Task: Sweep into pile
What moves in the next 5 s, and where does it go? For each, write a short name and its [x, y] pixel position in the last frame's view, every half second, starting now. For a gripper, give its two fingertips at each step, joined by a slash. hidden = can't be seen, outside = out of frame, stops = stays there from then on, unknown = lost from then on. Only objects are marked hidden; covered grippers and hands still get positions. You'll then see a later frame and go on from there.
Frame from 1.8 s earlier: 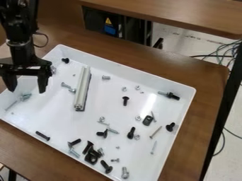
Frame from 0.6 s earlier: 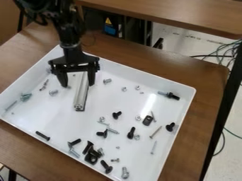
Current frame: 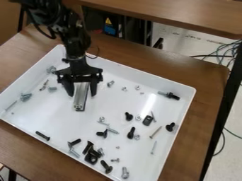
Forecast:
aluminum extrusion bar: [82, 88] [81, 91] [116, 106] [144, 137] [157, 135] [168, 122] [168, 114] [120, 95] [88, 82] [69, 80] [91, 79]
black round-head screw: [129, 116] [128, 117] hidden [114, 107] [116, 104] [116, 103] [114, 108] [101, 113] [91, 108] [93, 100] [99, 101]
black plate nut: [147, 121] [147, 121] [147, 121] hidden [147, 121] [147, 121] [147, 121] [107, 107] [78, 96] [60, 94] [58, 95]
black socket bolt: [131, 133] [131, 133] [131, 133] [131, 133] [131, 133] [131, 133] [131, 133] [126, 138] [116, 143] [108, 146] [106, 146]
short black screw: [170, 127] [170, 127] [170, 127] hidden hidden hidden hidden hidden hidden [79, 65] [78, 65]
black hex bolt: [173, 96] [173, 96] [173, 96] [173, 96] [173, 96] hidden hidden hidden hidden [77, 66] [77, 66]
long brass screw: [156, 132] [156, 132] [156, 132] hidden hidden hidden hidden hidden hidden [76, 78] [76, 78]
thin silver screw: [154, 148] [154, 148] [154, 148] hidden hidden hidden [150, 128] [103, 106] [86, 111] [81, 115] [81, 115]
short silver screw: [52, 89] [52, 86] [53, 85] [52, 88] [54, 92] [60, 95] [69, 93] [74, 89] [66, 87] [55, 86] [50, 87]
silver flange nut: [138, 118] [138, 118] [138, 118] hidden [138, 118] [138, 118] [138, 118] [113, 118] [108, 118] stops
black robot gripper: [71, 96]/[93, 96] [72, 100]/[87, 101] [107, 115]/[120, 121] [131, 140]/[143, 149] [143, 139]/[154, 147] [153, 128]/[166, 135] [155, 121]/[169, 126] [111, 103]/[124, 104] [80, 90]/[92, 90] [60, 88]/[73, 88] [81, 89]/[94, 90]

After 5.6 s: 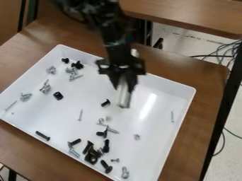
aluminum extrusion bar: [128, 78] [153, 112] [156, 120] [110, 103] [67, 90] [49, 84] [89, 80] [132, 102] [153, 133] [137, 128] [107, 116]
black round-head screw: [106, 103] [106, 108] [103, 113] [87, 110] hidden [32, 91] [34, 92] stops
black plate nut: [58, 96] [58, 96] [58, 96] [58, 96] [37, 91] [25, 91] stops
black socket bolt: [106, 146] [106, 146] [106, 146] [106, 146] [106, 146] [106, 146] [106, 146] [106, 146] [106, 146] [106, 146] [87, 139]
black flanged screw: [102, 134] [102, 134] [102, 134] [102, 134] [102, 134] [102, 134] [102, 134] [102, 134] [102, 134] [102, 134] [88, 125]
long brass screw: [76, 78] [76, 78] [76, 78] [76, 78] hidden hidden [53, 79] stops
thin silver screw: [81, 115] [81, 115] [81, 115] [75, 114] [56, 112] [34, 116] [26, 124] [30, 121] [28, 121] [26, 125] [25, 125]
black countersunk bolt: [88, 147] [88, 147] [88, 147] [88, 147] [88, 147] [88, 147] [88, 147] [88, 147] [88, 147] [88, 147] [79, 145]
short silver screw: [46, 89] [46, 89] [46, 89] [46, 89] hidden hidden [37, 85] stops
short silver screw: [70, 71] [70, 71] [70, 71] [70, 71] [67, 67] [65, 65] hidden [65, 65] stops
silver hex nut: [137, 137] [137, 137] [137, 137] hidden [31, 98] [30, 99] stops
silver flange nut: [108, 119] [108, 119] [108, 119] hidden hidden [33, 97] stops
silver pointed screw: [113, 131] [113, 131] [113, 131] [94, 125] [89, 124] stops
black robot gripper: [116, 90]/[130, 92] [141, 121]/[156, 125] [145, 127]/[160, 132] [99, 109]/[112, 113] [55, 94]/[66, 99] [36, 89]/[49, 93] [77, 87]/[90, 91] [122, 112]/[137, 114] [143, 143]/[158, 146] [125, 136]/[139, 141] [94, 121]/[107, 127]

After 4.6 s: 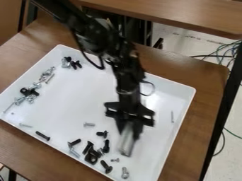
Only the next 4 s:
aluminum extrusion bar: [134, 127] [101, 113] [71, 96] [63, 88] [67, 79] [92, 88] [101, 94] [110, 99] [115, 103]
black socket bolt: [106, 146] [87, 139] [84, 139] stops
black flanged screw: [102, 134] [88, 125] hidden hidden [41, 95] stops
black countersunk bolt: [74, 143] [72, 140] [70, 131] [74, 123] [81, 119] [78, 121] [75, 128] [72, 135] [70, 139]
black countersunk bolt: [88, 147] [79, 145] stops
silver pointed screw: [89, 124] [82, 120] [53, 102] [43, 94] [43, 89] stops
black robot gripper: [121, 135]/[135, 140] [88, 117]/[100, 124] [59, 99]/[70, 106] [50, 91]/[61, 98] [53, 80]/[66, 87] [80, 95]/[94, 98] [85, 95]/[105, 98] [91, 95]/[115, 97] [94, 95]/[121, 97]

